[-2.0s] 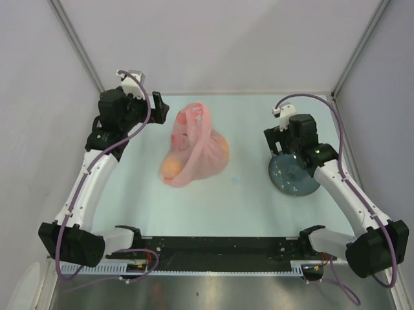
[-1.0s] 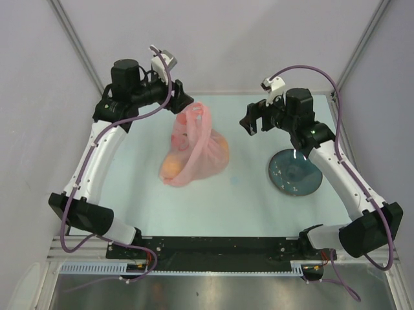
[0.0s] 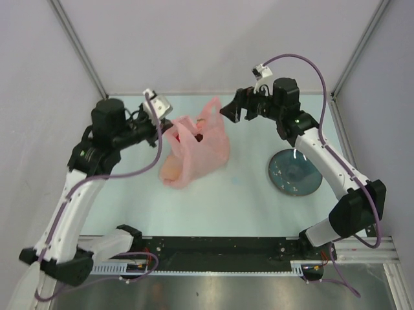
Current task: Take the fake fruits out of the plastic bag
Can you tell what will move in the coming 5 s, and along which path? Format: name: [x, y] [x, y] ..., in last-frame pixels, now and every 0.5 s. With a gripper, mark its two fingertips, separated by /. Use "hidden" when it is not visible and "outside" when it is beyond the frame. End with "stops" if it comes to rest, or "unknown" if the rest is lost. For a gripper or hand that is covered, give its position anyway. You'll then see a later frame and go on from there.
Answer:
pink plastic bag: [196, 146] [194, 151] [201, 112] [208, 89] [208, 126] [208, 136] stops
red fake apple: [181, 139] [180, 143] hidden [202, 86] [213, 141] [216, 154] [217, 154] hidden hidden [210, 150] [210, 148]
yellow-orange fake mango: hidden hidden [223, 131] [220, 100] [225, 127] [226, 134] [226, 134] [224, 134] hidden hidden hidden
dark round fake fruit: [199, 138] [199, 138] hidden [215, 82] hidden hidden hidden hidden hidden [200, 148] [200, 151]
round yellow fake fruit: [171, 169] [172, 168] [175, 153] hidden [188, 125] [188, 125] [188, 125] [188, 125] [188, 125] hidden hidden
robot's left gripper: [173, 123]/[173, 123] [166, 137]/[166, 137] [176, 59]/[176, 59] [174, 72]/[174, 72] [171, 154]/[184, 168] [183, 154]/[196, 164] [206, 168]/[216, 180] [219, 175]/[227, 184] [200, 158]/[200, 158] [193, 154]/[193, 154] [191, 151]/[191, 151]
robot's right gripper: [220, 111]/[236, 104] [196, 126]/[206, 118] [226, 51]/[226, 51] [254, 77]/[254, 77] [245, 136]/[260, 129] [224, 142]/[226, 140] [222, 154]/[222, 154] [223, 151]/[224, 150] [226, 148]/[226, 148] [208, 156]/[223, 148] [208, 154]/[218, 146]

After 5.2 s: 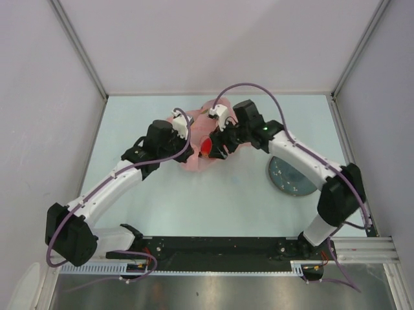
red fake apple: [210, 147] [265, 164] [285, 169] [287, 168] [287, 165] [292, 163] [297, 161] [301, 161] [301, 161] [305, 165] [308, 169]
robot's right gripper: [211, 155]/[218, 144] [269, 168]/[275, 163] [287, 170]/[291, 174] [287, 164]/[291, 170] [287, 163]/[291, 169] [291, 160]/[301, 165] [294, 149]/[306, 151] [287, 148]/[304, 142] [295, 155]/[314, 147] [301, 158]/[311, 155] [300, 164]/[312, 159]

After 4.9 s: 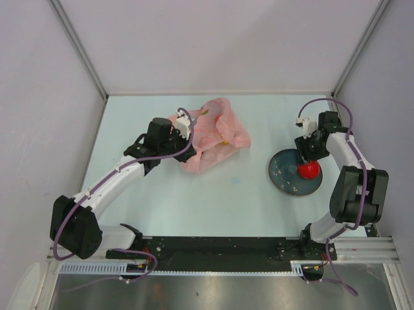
robot's left gripper: [196, 152]/[196, 152] [195, 152]/[195, 152] [187, 144]/[187, 144] [178, 141]/[178, 141] [174, 141]/[174, 141] [182, 159]/[189, 163] [201, 168]/[208, 174] [195, 155]/[195, 155] [192, 139]/[192, 139] [196, 142]/[196, 142] [197, 141]/[197, 141]
robot's right gripper: [302, 163]/[313, 159] [291, 161]/[309, 152] [226, 134]/[230, 130] [212, 148]/[215, 146] [201, 158]/[204, 154] [203, 145]/[206, 141] [206, 143]/[210, 140] [207, 143]/[210, 140] [214, 142]/[224, 132] [221, 142]/[234, 129] [224, 138]/[230, 129]

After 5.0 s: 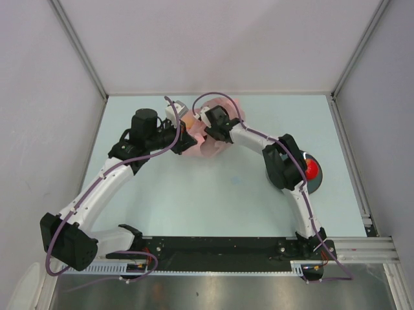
pink plastic bag: [210, 128] [212, 129] [214, 130] [213, 131] [213, 131] [213, 131] [213, 131] [213, 130] [208, 127] [198, 133] [198, 134]
yellow-orange fake mango: hidden hidden [278, 147] [299, 168] [299, 168] [298, 167] [295, 166] [288, 163] [289, 163] [295, 161] [295, 161]
round yellow fake fruit: [187, 122] [187, 122] [187, 122] [187, 122] [187, 122] [187, 122] [187, 122] [187, 123] [185, 122] [184, 130] [183, 126]
robot's left gripper: [197, 141]/[197, 141] [197, 142]/[197, 142] [198, 142]/[198, 142] [198, 142]/[198, 142] [198, 143]/[198, 143] [197, 145]/[197, 145] [197, 146]/[197, 146] [192, 148]/[192, 148] [183, 150]/[183, 150] [167, 146]/[167, 146] [173, 156]/[173, 156]
robot's right gripper: [224, 137]/[230, 129] [228, 143]/[235, 132] [284, 157]/[296, 153] [292, 166]/[305, 164] [293, 164]/[305, 162] [293, 165]/[306, 163] [290, 166]/[308, 162] [252, 156]/[265, 147] [214, 138]/[215, 136] [203, 168]/[204, 166] [202, 134]/[204, 133]

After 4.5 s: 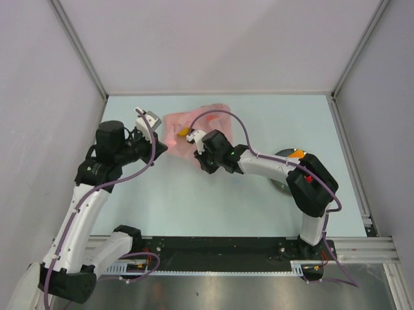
dark round fake fruit: [194, 132] hidden hidden hidden hidden hidden hidden [195, 138] [236, 157] [268, 178] hidden
round yellow fake fruit: [184, 130] [183, 126] [182, 121] [179, 119] [179, 119] hidden hidden [180, 128] stops
robot's left gripper: [167, 147]/[167, 147] [173, 155]/[173, 155] [175, 146]/[175, 146] [176, 142]/[176, 142] [176, 141]/[176, 141] [173, 148]/[173, 148] [174, 150]/[174, 150] [176, 147]/[176, 147] [178, 143]/[178, 143] stops
robot's right gripper: [203, 167]/[204, 166] [201, 134]/[202, 133] [191, 140]/[204, 132] [201, 140]/[201, 139] [192, 141]/[201, 133] [186, 132]/[201, 122] [187, 132]/[197, 125] [188, 140]/[198, 130] [224, 154]/[231, 140] [278, 191]/[281, 175] [296, 193]/[294, 178]

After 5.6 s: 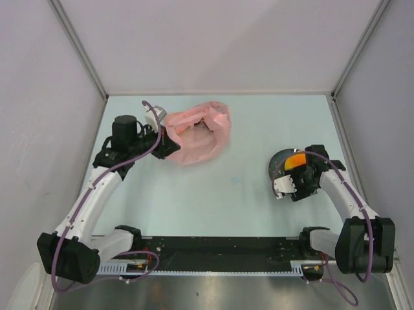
pink plastic bag: [198, 133] [198, 133] [198, 133] [198, 132] [199, 130] [200, 132] [195, 138] [188, 142] [184, 145] [182, 147] [179, 145]
round yellow fake fruit: [184, 129] [184, 129] [184, 129] [183, 129] [183, 129] [182, 133] [176, 138] [170, 141] [166, 144] [166, 149] hidden
robot's left gripper: [180, 146]/[180, 146] [180, 147]/[180, 147] [180, 147]/[180, 147] [180, 147]/[180, 147] [176, 146]/[176, 146] [167, 146]/[167, 146] [159, 151]/[159, 151] [143, 149]/[143, 149] [145, 149]/[145, 149] [146, 154]/[146, 154] [142, 157]/[142, 157]
robot's right gripper: [301, 190]/[295, 176] [305, 191]/[299, 177] [305, 192]/[299, 176] [303, 192]/[296, 174] [232, 159]/[235, 146] [193, 142]/[194, 142] [191, 158]/[193, 155] [178, 154]/[183, 150] [170, 151]/[184, 138] [162, 149]/[177, 136] [162, 147]/[172, 137]

